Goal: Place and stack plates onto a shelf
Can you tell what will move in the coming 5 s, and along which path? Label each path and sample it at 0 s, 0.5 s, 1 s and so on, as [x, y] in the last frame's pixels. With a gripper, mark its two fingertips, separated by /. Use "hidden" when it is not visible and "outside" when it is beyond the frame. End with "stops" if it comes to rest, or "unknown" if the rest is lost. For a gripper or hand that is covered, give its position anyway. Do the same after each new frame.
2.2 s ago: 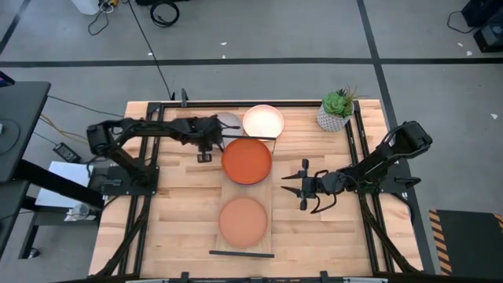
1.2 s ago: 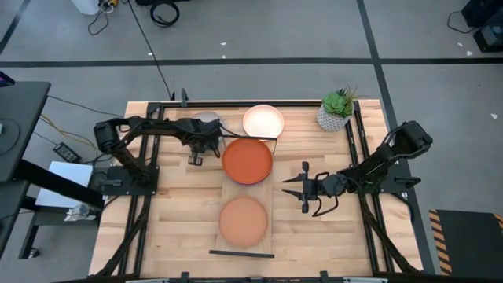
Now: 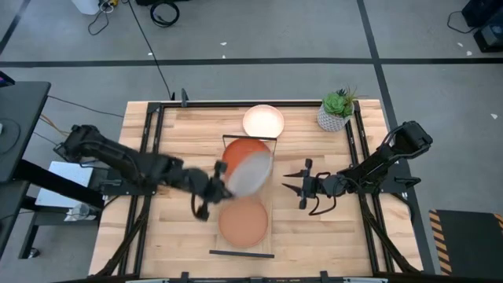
gray plate: [250, 174] [243, 208] [241, 215] stops
robot's left gripper: [236, 196]/[236, 196] [230, 235]/[230, 235] [233, 232]/[233, 238] [234, 225]/[233, 235] [230, 210]/[229, 217] [228, 209]/[228, 216] [228, 215]/[228, 222] [230, 218]/[229, 226] [222, 217]/[222, 224] [223, 217]/[223, 224] [212, 200]/[212, 205]
robot's right gripper: [282, 183]/[283, 176] [283, 180]/[284, 173] [283, 180]/[284, 173] [283, 180]/[284, 173] [275, 200]/[274, 193] [259, 211]/[258, 204] [264, 212]/[262, 205] [264, 207]/[263, 199] [264, 204]/[264, 197] [274, 193]/[275, 186] [281, 172]/[283, 166]

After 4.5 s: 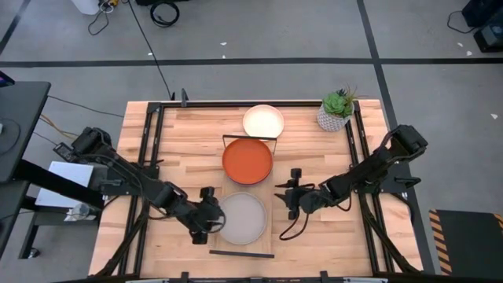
pale pink plate: [263, 122] [263, 122] [263, 122] [266, 123] [271, 125] [277, 127] [283, 125] [290, 118] [296, 112] [280, 132] [255, 185]
robot's left gripper: [223, 217]/[223, 224] [212, 200]/[212, 205] [207, 195]/[207, 200] [204, 192]/[203, 198] [203, 193]/[202, 199] stops
robot's right gripper: [274, 193]/[275, 186] [281, 172]/[283, 166] [285, 144]/[287, 138] [278, 125]/[280, 120] [277, 131]/[279, 127] [298, 146]/[300, 142] [289, 148]/[289, 142] [292, 147]/[293, 143] [293, 136]/[293, 136] [285, 150]/[285, 149] [269, 218]/[269, 217]

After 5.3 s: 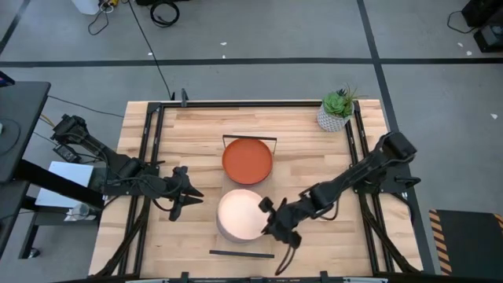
robot's left gripper: [204, 196]/[203, 201] [203, 195]/[203, 200] [203, 195]/[203, 200] [203, 194]/[202, 199] [203, 187]/[202, 193] [194, 178]/[193, 183] [189, 174]/[188, 179] [191, 175]/[190, 181] [191, 172]/[191, 178] [194, 169]/[193, 174] [194, 168]/[194, 173]
robot's right gripper: [264, 234]/[263, 234] [259, 236]/[256, 231] [260, 227]/[258, 220] [269, 218]/[266, 211] [286, 192]/[285, 185] [305, 175]/[304, 168] [317, 166]/[316, 159] [319, 157]/[319, 150] [316, 144]/[317, 141] [326, 122]/[328, 120] [326, 122]/[327, 120]

